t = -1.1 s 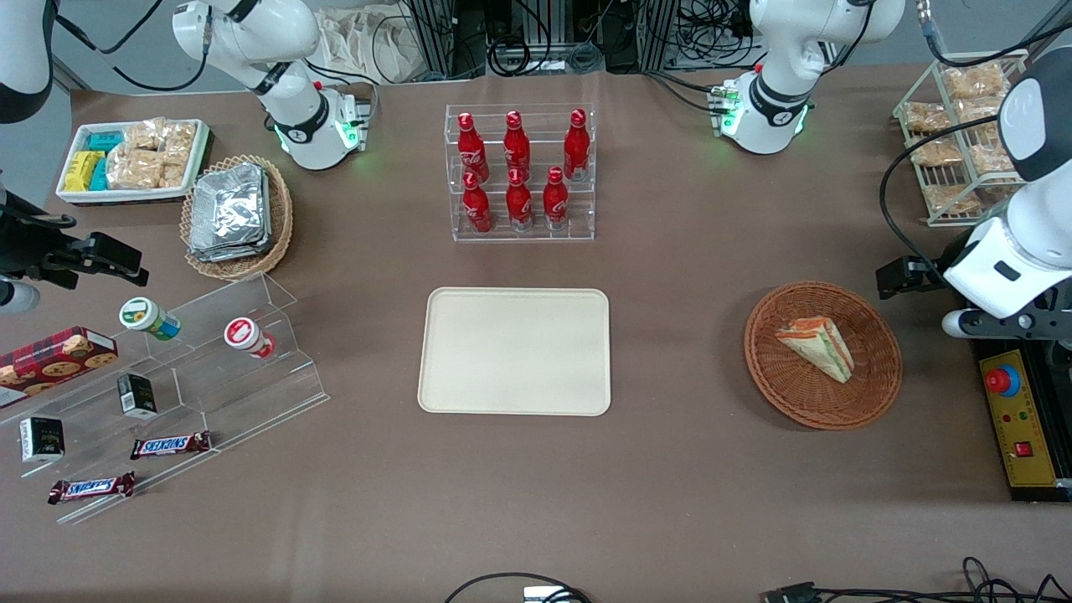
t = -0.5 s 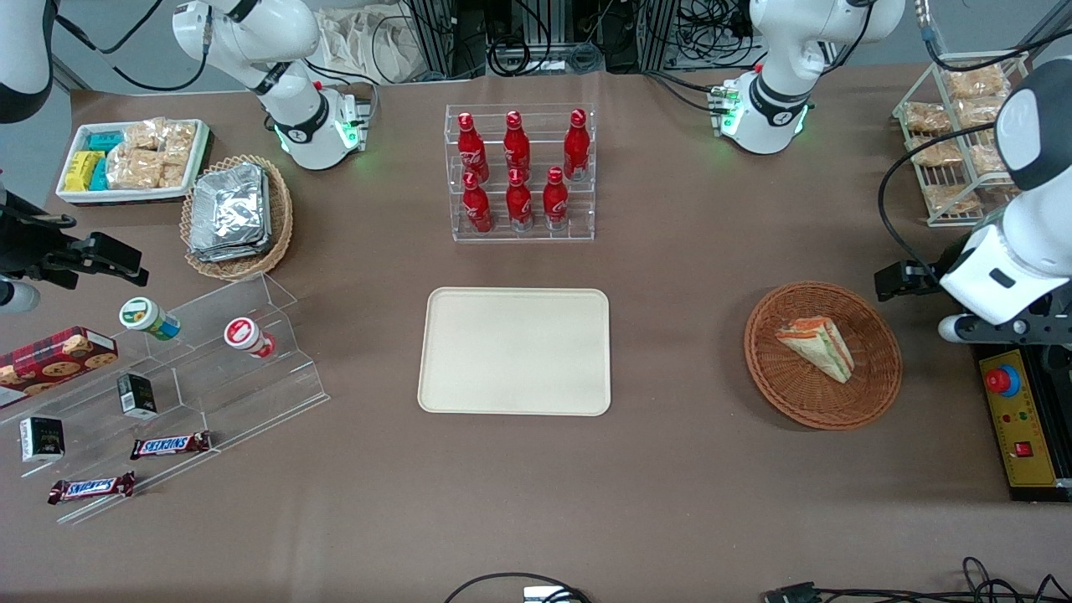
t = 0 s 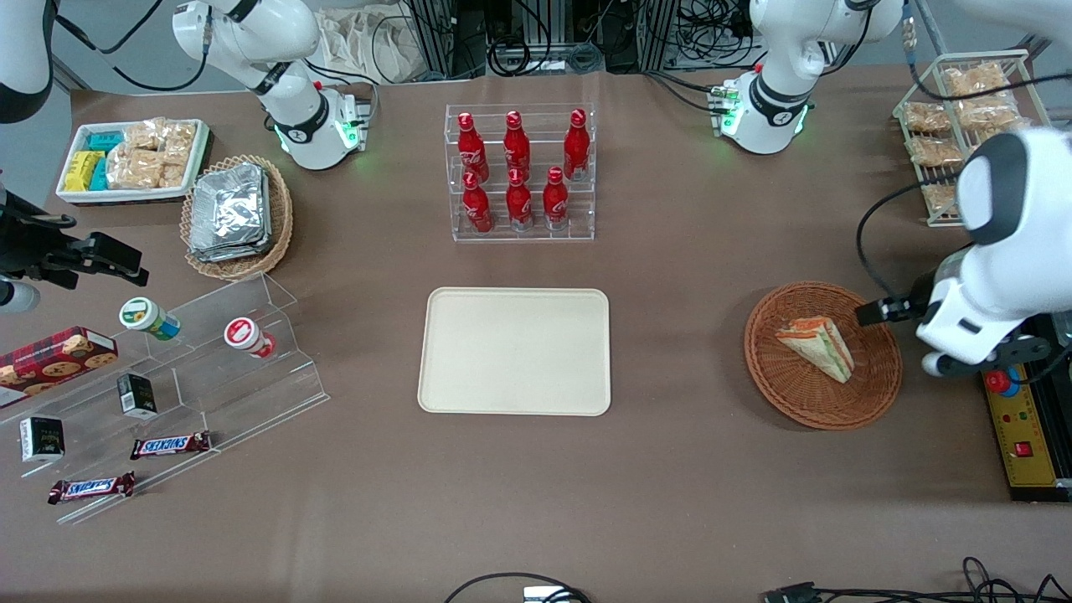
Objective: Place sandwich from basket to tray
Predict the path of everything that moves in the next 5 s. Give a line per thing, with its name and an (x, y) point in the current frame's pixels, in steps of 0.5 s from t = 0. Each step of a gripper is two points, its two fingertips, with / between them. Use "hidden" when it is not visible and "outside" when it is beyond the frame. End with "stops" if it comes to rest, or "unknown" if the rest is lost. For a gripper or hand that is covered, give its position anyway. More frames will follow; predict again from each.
wrapped triangular sandwich: (817, 347) (817, 347) (817, 347) (817, 347) (817, 347) (817, 347) (820, 348) (829, 354) (789, 363) (704, 371) (618, 380)
gripper: (865, 318)/(924, 305) (850, 348)/(894, 316) (834, 362)/(861, 320) (816, 347)/(841, 308) (805, 341)/(830, 303) (805, 341)/(830, 304) (812, 338)/(827, 315) (825, 345)/(830, 337) (839, 355)/(845, 349) (712, 313)/(720, 310) (603, 355)/(610, 355)

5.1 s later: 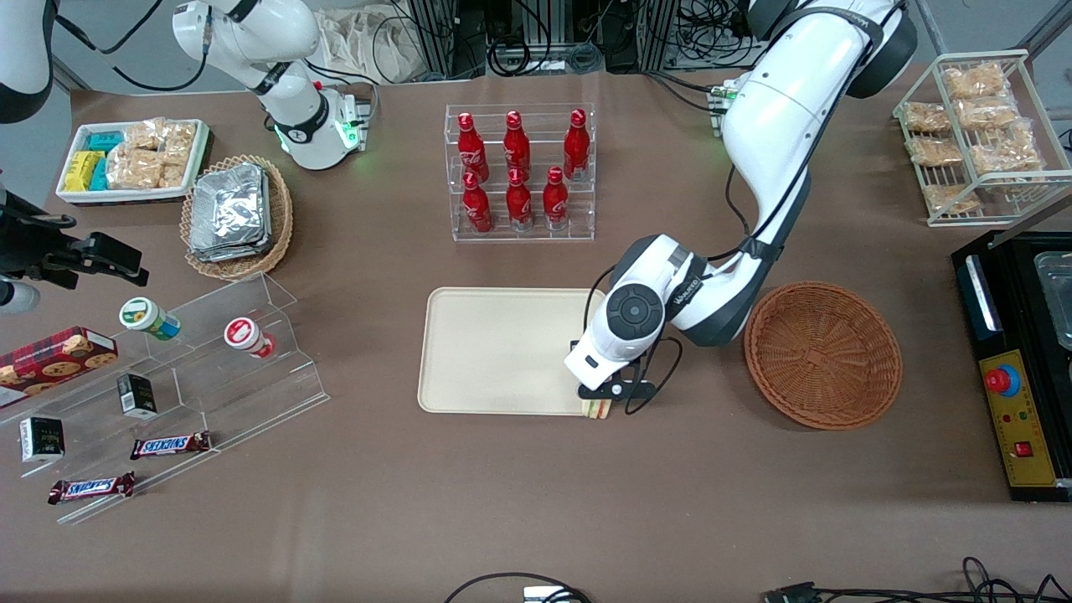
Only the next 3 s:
wrapped triangular sandwich: (596, 382) (588, 371) (580, 360) stops
gripper: (600, 357)/(607, 357) (583, 341)/(593, 340) (579, 332)/(622, 329) (654, 310)/(710, 301) (754, 277)/(811, 268) (909, 270)/(973, 257) (876, 272)/(941, 264)

